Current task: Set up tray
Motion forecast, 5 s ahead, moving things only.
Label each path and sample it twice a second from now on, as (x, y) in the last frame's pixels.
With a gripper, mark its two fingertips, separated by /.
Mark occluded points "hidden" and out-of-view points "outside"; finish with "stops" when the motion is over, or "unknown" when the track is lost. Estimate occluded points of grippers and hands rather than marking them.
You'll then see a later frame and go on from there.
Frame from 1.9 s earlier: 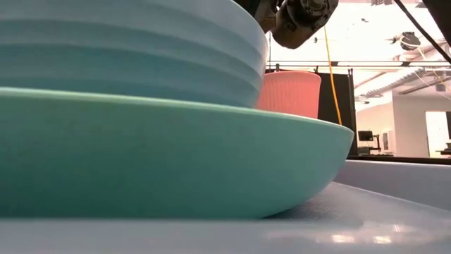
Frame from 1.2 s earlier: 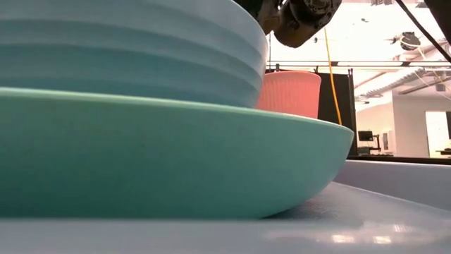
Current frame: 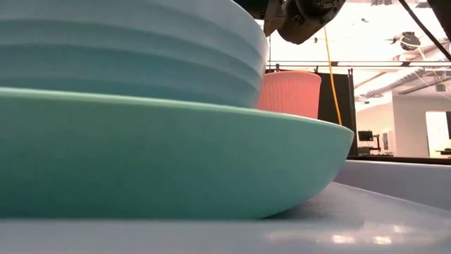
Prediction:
black robot gripper: (267, 36)/(264, 35) (275, 27)/(273, 25) (284, 8)/(282, 6) (280, 5)/(278, 3) (272, 10)/(270, 8) (267, 12)/(265, 10) (265, 11)/(263, 10) (266, 13)/(264, 12) (267, 9)/(265, 8) (271, 2)/(268, 1) (268, 8)/(266, 7)

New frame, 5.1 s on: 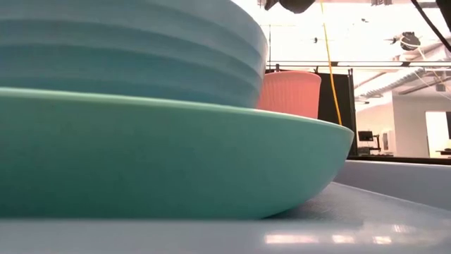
black robot gripper: (267, 10)/(265, 8) (249, 42)/(244, 41) (208, 56)/(199, 55) (197, 71)/(188, 69) (187, 85)/(177, 83) (176, 99)/(166, 97) (175, 96)/(164, 95) stops

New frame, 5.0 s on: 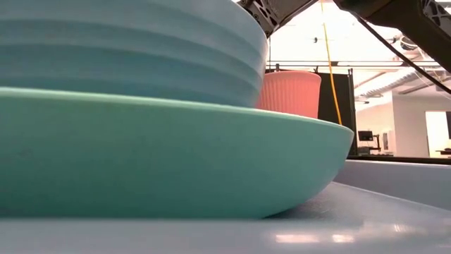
black robot gripper: (175, 95)/(164, 93) (175, 95)/(164, 93) (175, 96)/(164, 95) (177, 98)/(167, 97) (179, 100)/(168, 99) (180, 102)/(169, 100) (181, 104)/(171, 102) (183, 105)/(172, 103) (185, 106)/(174, 105) (185, 107)/(175, 105) (190, 101)/(179, 100)

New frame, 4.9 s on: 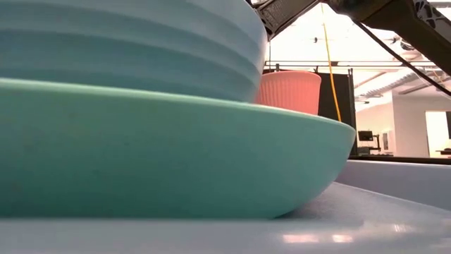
blue ribbed bowl: (123, 56) (144, 55) (154, 55) (154, 55) (151, 55) (144, 54) (119, 55) (116, 55) (116, 55) (139, 46) (159, 36)
green plate: (161, 152) (161, 152) (161, 152) (161, 152) (161, 152) (161, 152) (161, 152) (161, 152) (161, 152) (180, 145) (200, 138)
black robot gripper: (185, 107)/(175, 105) (208, 81)/(197, 80) (236, 42)/(225, 41) (254, 29)/(245, 29) (273, 29)/(269, 30) (293, 49)/(299, 50) (264, 85)/(272, 86) (300, 106)/(307, 106) (316, 127)/(323, 126) (324, 136)/(330, 133) (322, 130)/(328, 127)

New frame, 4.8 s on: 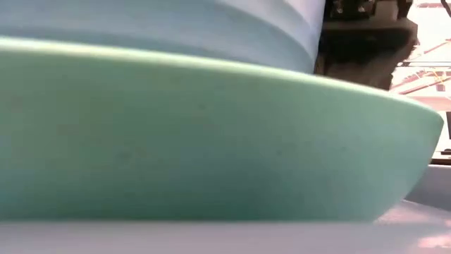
blue ribbed bowl: (162, 37) (155, 36) (148, 35) stops
black robot gripper: (333, 135)/(338, 133) (305, 121)/(313, 119) (278, 106)/(288, 106) (290, 80)/(298, 80) (322, 58)/(329, 58) (393, 106)/(400, 104) (433, 154)/(440, 151) (428, 187)/(441, 181) (428, 198)/(440, 192) (427, 175)/(432, 173) (414, 128)/(418, 130)

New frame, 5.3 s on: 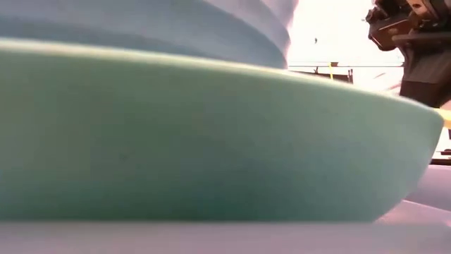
yellow-handled utensil: (424, 113) (359, 42) (323, 1) hidden hidden hidden hidden hidden hidden hidden hidden
black robot gripper: (405, 110)/(409, 117) (350, 35)/(354, 50) outside outside (341, 6)/(338, 2) outside (316, 6)/(314, 4) (302, 13)/(300, 10) (300, 14)/(298, 11) (301, 15)/(298, 12) (300, 17)/(298, 15)

